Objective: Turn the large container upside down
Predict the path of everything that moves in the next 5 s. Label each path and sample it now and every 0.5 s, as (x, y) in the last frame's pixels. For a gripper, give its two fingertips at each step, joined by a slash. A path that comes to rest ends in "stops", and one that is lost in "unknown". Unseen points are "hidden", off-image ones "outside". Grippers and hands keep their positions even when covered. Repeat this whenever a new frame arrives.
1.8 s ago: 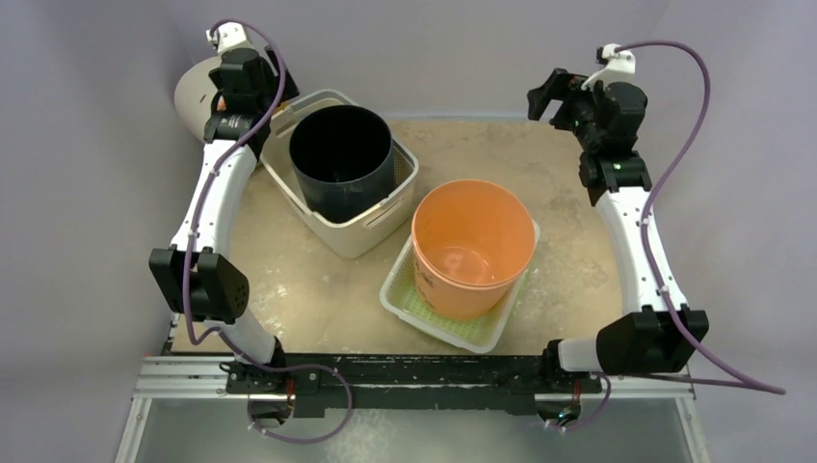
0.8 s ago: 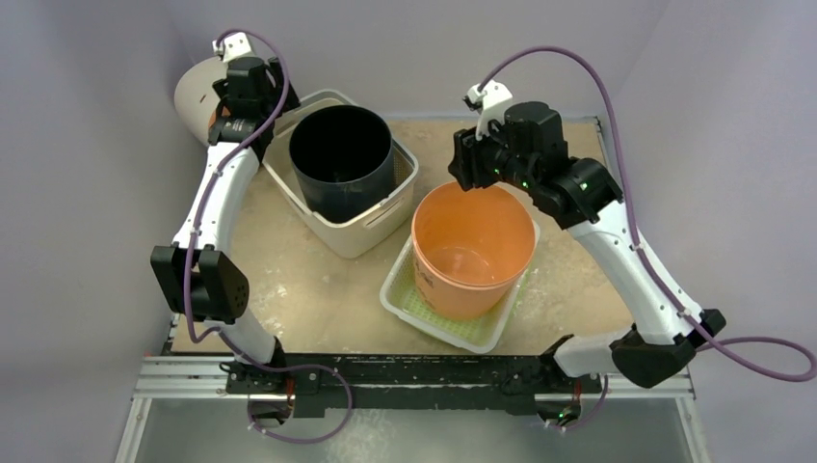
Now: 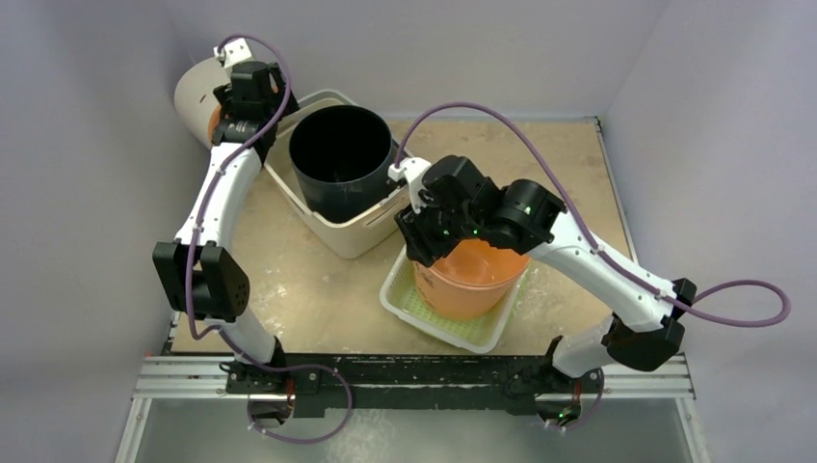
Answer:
orange bucket: (472, 248) (472, 248) (472, 248) (477, 241) (488, 176) (501, 88) (465, 102) (450, 125) (460, 127) (480, 120) (501, 120)
robot's left gripper: (251, 112)/(284, 97) (253, 115)/(285, 100) (254, 124)/(286, 110) (251, 124)/(283, 109) (249, 122)/(281, 106) (244, 118)/(277, 102) (242, 121)/(275, 105) (239, 120)/(273, 103) (235, 121)/(269, 105) (239, 125)/(273, 111) (243, 128)/(277, 114)
robot's right gripper: (408, 254)/(423, 239) (423, 264)/(441, 251) (431, 277)/(445, 266) (438, 267)/(439, 267) (457, 163)/(458, 162) (481, 79)/(483, 79) (478, 84)/(478, 84) (471, 122)/(471, 122) (490, 126)/(489, 128) (519, 134)/(517, 137) (537, 147)/(532, 153)

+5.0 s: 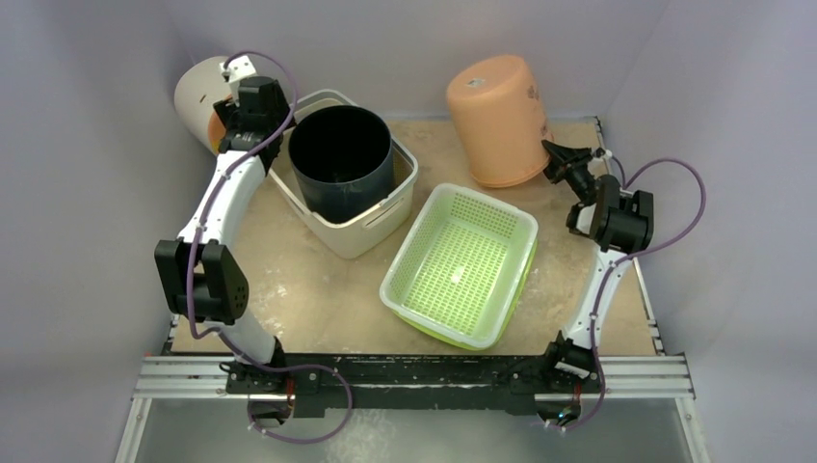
orange bucket: (500, 120) (503, 127) (502, 141) (500, 147) (498, 147) (498, 147) (503, 146) (509, 145) (556, 135) (594, 127) (602, 125)
robot's right gripper: (537, 146)/(532, 152) (543, 157)/(538, 164) (543, 183)/(541, 188) (555, 135)/(552, 139) (532, 56)/(533, 56) (469, 71)/(481, 71) (421, 124)/(434, 119) (448, 146)/(463, 141) (515, 137)/(531, 136) (529, 135)/(548, 136) (537, 125)/(562, 125)

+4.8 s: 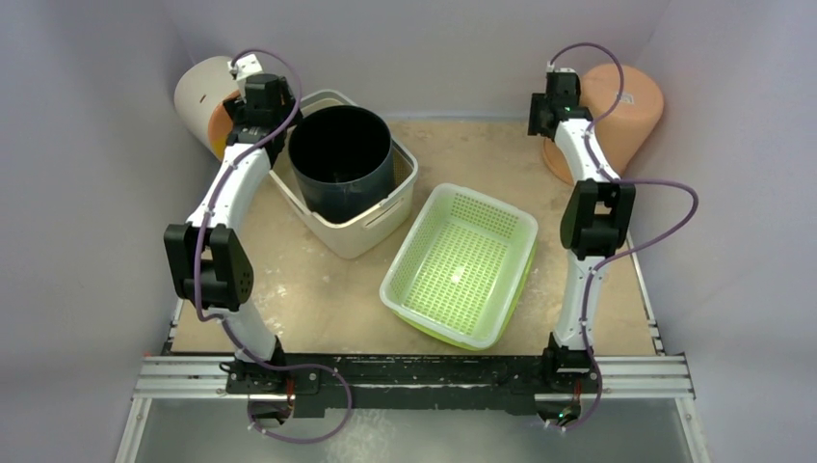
large dark blue bin: (342, 162) (342, 162) (342, 162) (342, 162) (342, 162) (342, 162) (342, 161) (358, 146) (377, 125) (367, 123) (393, 72)
cream laundry basket: (340, 174) (340, 174) (340, 174) (340, 174) (340, 174) (340, 174) (340, 174) (346, 166) (361, 157) (360, 169) (360, 170)
robot's left gripper: (256, 125)/(289, 111) (255, 126)/(288, 112) (251, 132)/(283, 116) (227, 162)/(253, 139) (233, 174)/(259, 151) (229, 170)/(256, 146) (226, 160)/(253, 135) stops
robot's right gripper: (539, 130)/(563, 131) (508, 106)/(534, 103) (410, 116)/(432, 101) (355, 146)/(371, 125) (335, 176)/(347, 153) (326, 197)/(336, 175) (329, 189)/(336, 176) (329, 167)/(329, 166) (358, 116)/(358, 116) (355, 103)/(356, 103) (389, 52)/(390, 52)

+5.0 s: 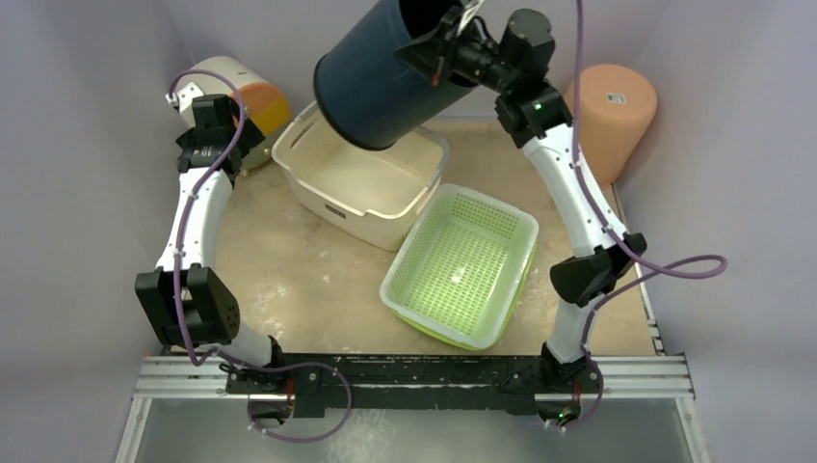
orange bucket: (599, 125) (599, 125) (599, 125) (599, 125) (599, 125) (599, 125) (600, 125) (604, 123) (605, 116) (582, 111) (584, 115)
large dark blue bin: (396, 68) (455, 60) (448, 60) (444, 83) (421, 135) (420, 141) (441, 142) (461, 138) (455, 133) (397, 134) (403, 135)
cream laundry basket: (360, 170) (360, 170) (360, 170) (356, 175) (336, 198) (328, 207) (328, 207) (328, 207) (327, 208) (323, 212) (309, 233)
robot's right gripper: (399, 46)/(399, 46) (479, 33)/(479, 33) (482, 54)/(482, 54) (474, 93)/(474, 94) (442, 140)/(442, 140) (451, 151)/(451, 152) (484, 156)/(484, 156) (499, 155)/(499, 155) (500, 141)/(500, 143) (437, 130)/(437, 131) (449, 137)/(449, 137)

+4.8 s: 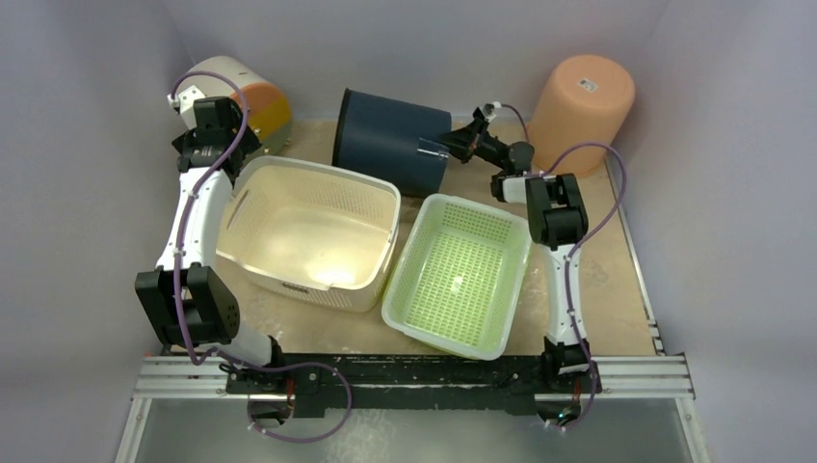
large dark blue bin: (392, 142) (427, 122) (433, 128) (431, 125) (427, 112) (450, 103) (467, 101) stops
robot's left gripper: (211, 165)/(243, 143) (211, 165)/(243, 144) (213, 163)/(245, 142) (217, 162)/(249, 142) (220, 160)/(251, 140) (221, 159)/(252, 139) (222, 158)/(253, 138) (225, 157)/(257, 137) (228, 150)/(259, 130) (247, 151)/(279, 134) (266, 151)/(299, 136)
robot's right gripper: (436, 138)/(436, 139) (479, 143)/(477, 146) (478, 174)/(474, 183) (482, 162)/(474, 182) (484, 145)/(499, 157) (492, 168)/(514, 181) (498, 167)/(523, 179) (512, 125)/(547, 127) (522, 90)/(561, 87) (437, 146)/(466, 133) (448, 200)/(469, 190)

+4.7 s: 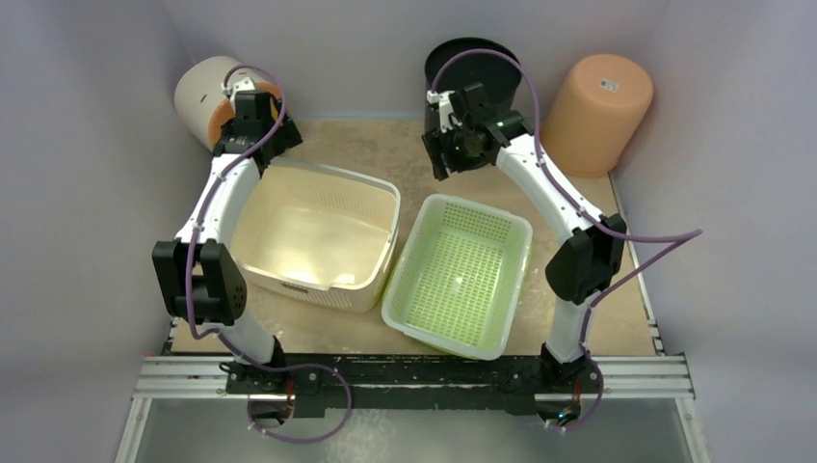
white perforated basket: (457, 275) (457, 275) (457, 275) (457, 275) (459, 275) (464, 275) (457, 245) (451, 209) stops
green tray: (457, 278) (457, 278) (457, 278) (457, 278) (458, 279) (460, 281) (460, 269) (462, 258) stops
robot's right gripper: (437, 174)/(462, 162) (456, 212)/(469, 206) (433, 206)/(451, 200) (408, 216)/(428, 213) (412, 225)/(429, 223) (419, 223)/(429, 222) (418, 153)/(425, 153) (451, 138)/(452, 138) (442, 186)/(463, 178) (433, 227)/(452, 215) (443, 234)/(448, 231)

